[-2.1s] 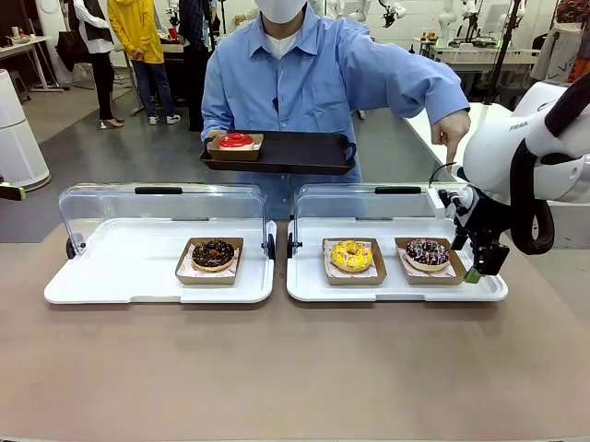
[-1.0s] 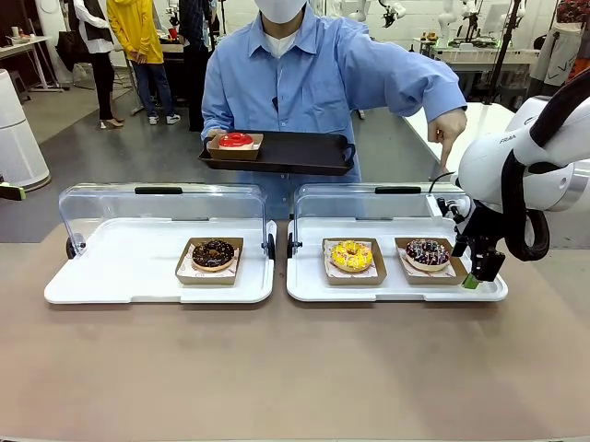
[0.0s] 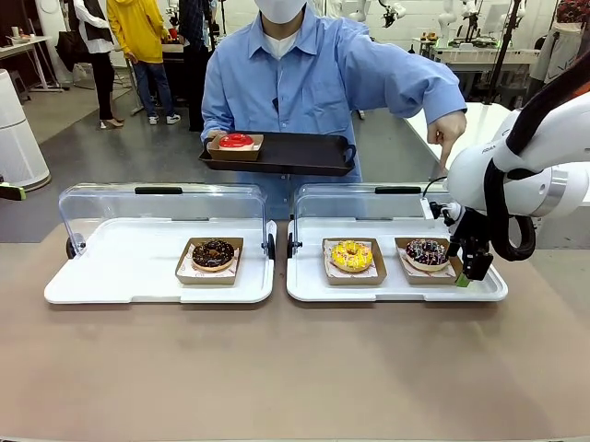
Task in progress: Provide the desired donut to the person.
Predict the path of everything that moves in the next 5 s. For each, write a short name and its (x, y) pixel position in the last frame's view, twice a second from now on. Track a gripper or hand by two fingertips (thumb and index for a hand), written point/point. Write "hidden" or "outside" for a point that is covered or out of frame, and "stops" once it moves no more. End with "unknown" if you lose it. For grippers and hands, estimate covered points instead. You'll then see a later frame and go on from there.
white-drizzled chocolate donut in cardboard box: (431, 261) (431, 261) (431, 261) (431, 261) (431, 261) (432, 261) (431, 261) (442, 262) (461, 246) (466, 208) (468, 186)
hand on the right: (434, 142)/(442, 170) (435, 142)/(442, 170) (434, 140)/(440, 169) (433, 140)/(440, 168) (435, 139)/(441, 168) (424, 125)/(435, 141) (370, 132)/(372, 151) (349, 137)/(354, 158) (348, 137)/(355, 154) stops
robot's right gripper: (451, 257)/(460, 285) (452, 260)/(461, 288) (453, 266)/(463, 294) (453, 273)/(460, 292) (453, 278)/(456, 288) (454, 283)/(454, 283) (453, 281)/(453, 281) (468, 277)/(469, 278) (497, 259)/(497, 259) (505, 218)/(506, 219) (498, 197)/(498, 197)

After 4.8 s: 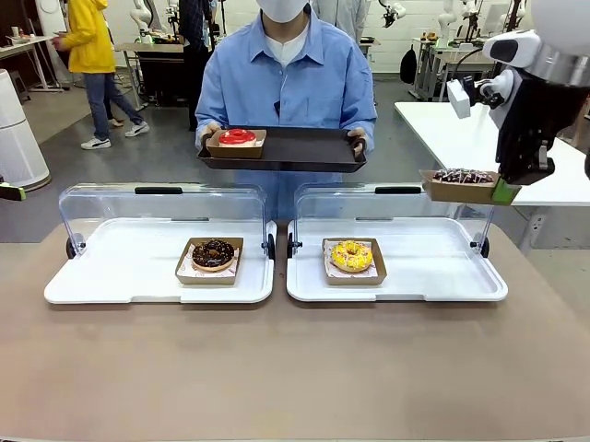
white-drizzled chocolate donut in cardboard box: (468, 186) (467, 186) (466, 185) (466, 185) (466, 185) (410, 150) (355, 141) (334, 145) (334, 151) (336, 160) (336, 166)
red glazed donut in cardboard box: (236, 143) (230, 158) (223, 173) (223, 170) (226, 168) stops
black serving tray with handles: (282, 149) (280, 163) (278, 178) (278, 176) (282, 174) stops
hand on the left: (218, 128)/(206, 143) (212, 140)/(198, 157) (206, 151)/(190, 171) (207, 149)/(190, 169) (210, 148)/(193, 168) stops
hand on the right: (349, 133)/(357, 151) (353, 142)/(361, 163) (357, 151)/(366, 175) (357, 149)/(367, 172) (359, 148)/(370, 171) stops
robot's right gripper: (500, 198)/(500, 198) (499, 196)/(499, 196) (498, 196)/(498, 196) (498, 196)/(498, 196) (498, 196)/(498, 196) (462, 157)/(462, 157) (375, 154)/(375, 155) (355, 150)/(355, 151) (356, 160)/(356, 161) (360, 171)/(360, 171) (358, 164)/(364, 180)

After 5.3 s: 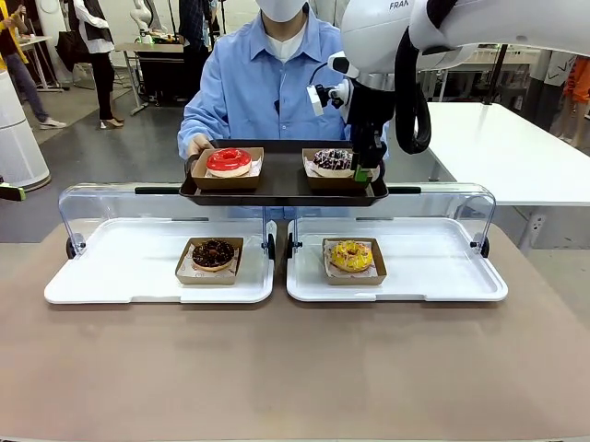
white-drizzled chocolate donut in cardboard box: (336, 168) (336, 168) (334, 166) (332, 165) (330, 163) (334, 148) (356, 136) (388, 125) (411, 113) (433, 112) (456, 117)
red glazed donut in cardboard box: (228, 168) (229, 167) (226, 166) (224, 165) (222, 164) (237, 149) (273, 139) (326, 134) (386, 128) (439, 130) (478, 137)
black serving tray with handles: (284, 173) (285, 172) (283, 171) (281, 170) (278, 169) (288, 154) (317, 142) (359, 133) (398, 125) (436, 125) (467, 130)
hand on the left: (213, 147)/(195, 166) (213, 146)/(195, 165) (210, 146)/(193, 164) (206, 146)/(191, 164) (203, 146)/(189, 163) (216, 133)/(206, 151) (247, 129)/(245, 146) (293, 128)/(299, 143) (350, 127)/(361, 140) (409, 133)/(422, 144) (453, 142)/(467, 152)
hand on the right: (362, 147)/(372, 169) (363, 146)/(373, 168) (360, 145)/(371, 166) (356, 143)/(368, 164) (353, 142)/(365, 162) (354, 133)/(366, 150) (366, 122)/(378, 134) (381, 110)/(392, 118) (388, 101)/(397, 107) (399, 102)/(407, 106) (417, 107)/(426, 110)
robot's right gripper: (358, 168)/(361, 178) (357, 157)/(365, 179) (357, 152)/(366, 177) (394, 152)/(413, 175) (468, 155)/(500, 182) (483, 173)/(512, 202) (484, 177)/(510, 207) (484, 177)/(510, 206) (478, 144)/(506, 172) (511, 148)/(532, 175) (519, 164)/(538, 195)

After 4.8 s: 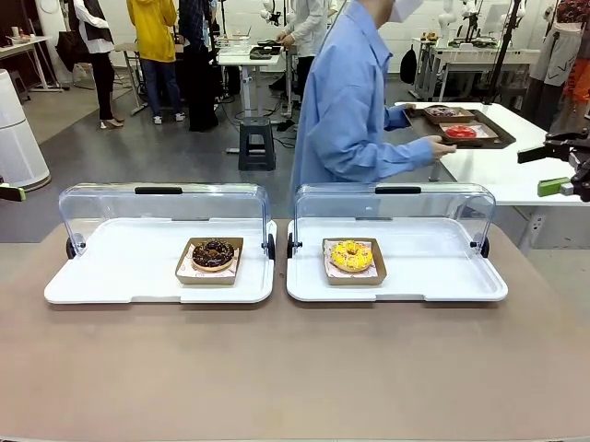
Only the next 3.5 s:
white-drizzled chocolate donut in cardboard box: (448, 115) (467, 120) (482, 131) (486, 138) (489, 143) stops
red glazed donut in cardboard box: (467, 134) (493, 140) (510, 152) (516, 160) (519, 165) stops
black serving tray with handles: (458, 128) (480, 133) (497, 144) (502, 152) (504, 157) stops
hand on the left: (442, 139)/(455, 149) (468, 146)/(485, 156) (493, 159)/(501, 166) (504, 168)/(511, 176) (510, 174)/(516, 182) stops
hand on the right: (407, 106)/(417, 110) (431, 109)/(441, 111) (448, 118)/(460, 122) (454, 125)/(465, 131) (458, 130)/(468, 135) stops
robot's right gripper: (519, 160)/(537, 189) (520, 173)/(540, 204) (520, 178)/(540, 205) stops

